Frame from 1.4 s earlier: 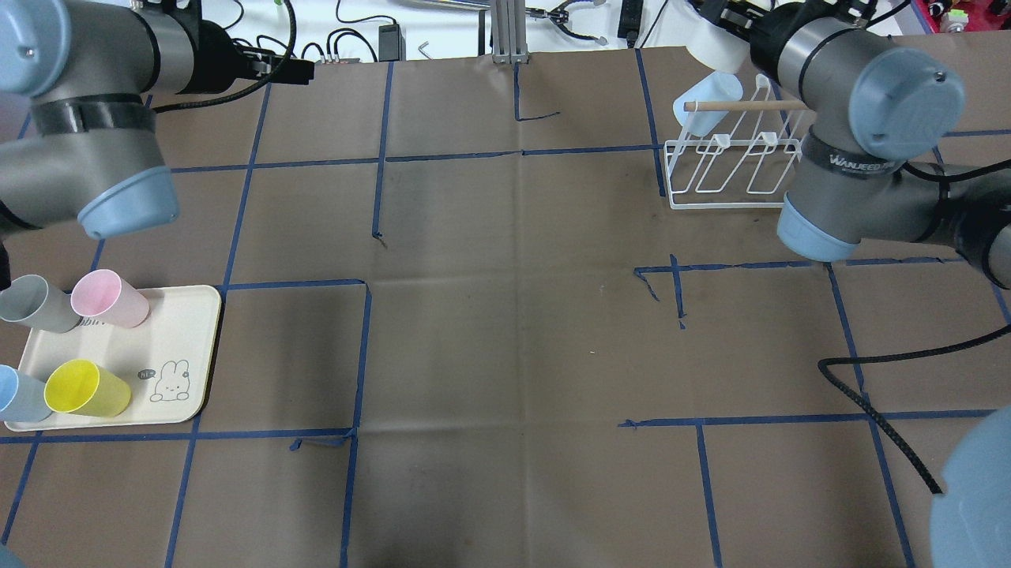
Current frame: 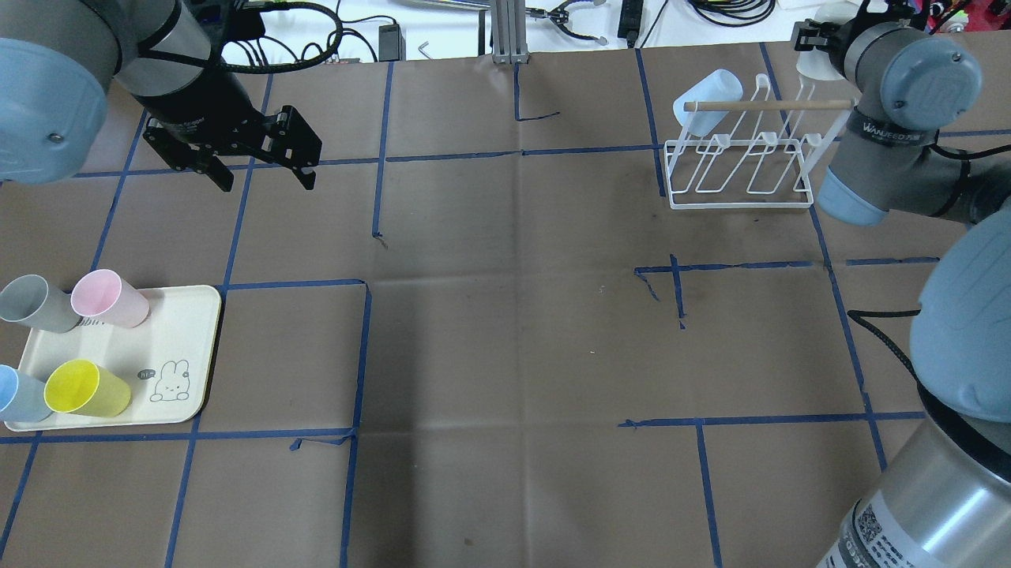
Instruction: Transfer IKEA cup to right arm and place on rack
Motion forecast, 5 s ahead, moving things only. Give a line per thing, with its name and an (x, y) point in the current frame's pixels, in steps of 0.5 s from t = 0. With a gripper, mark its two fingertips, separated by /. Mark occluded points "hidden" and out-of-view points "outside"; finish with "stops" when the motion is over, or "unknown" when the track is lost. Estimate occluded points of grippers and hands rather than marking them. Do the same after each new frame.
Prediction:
white cup: (820, 60) (811, 76) (801, 92) (793, 100) (790, 99) (790, 99) (790, 99) (790, 99) hidden hidden hidden
robot's left gripper: (234, 190)/(309, 187) (233, 190)/(308, 187) (212, 182)/(289, 182) (218, 179)/(296, 178) (224, 180)/(302, 177) stops
robot's right gripper: (810, 25)/(856, 27) (801, 45)/(846, 48) (796, 45)/(843, 48) (792, 36)/(855, 40) (784, 7)/(853, 8) (737, 29)/(807, 29) (691, 63)/(762, 59) (693, 120)/(770, 117) (687, 142)/(772, 141) (669, 157)/(755, 151) (681, 177)/(770, 169)

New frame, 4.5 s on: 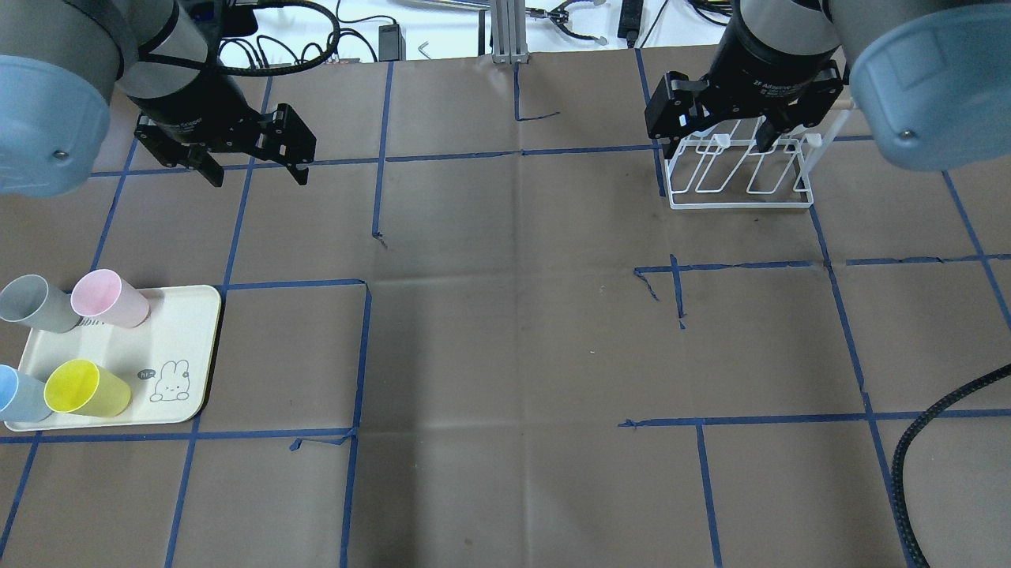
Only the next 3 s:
robot's right gripper: (669, 156)/(755, 150) (680, 176)/(769, 168) (692, 180)/(783, 171) (680, 179)/(769, 172) stops

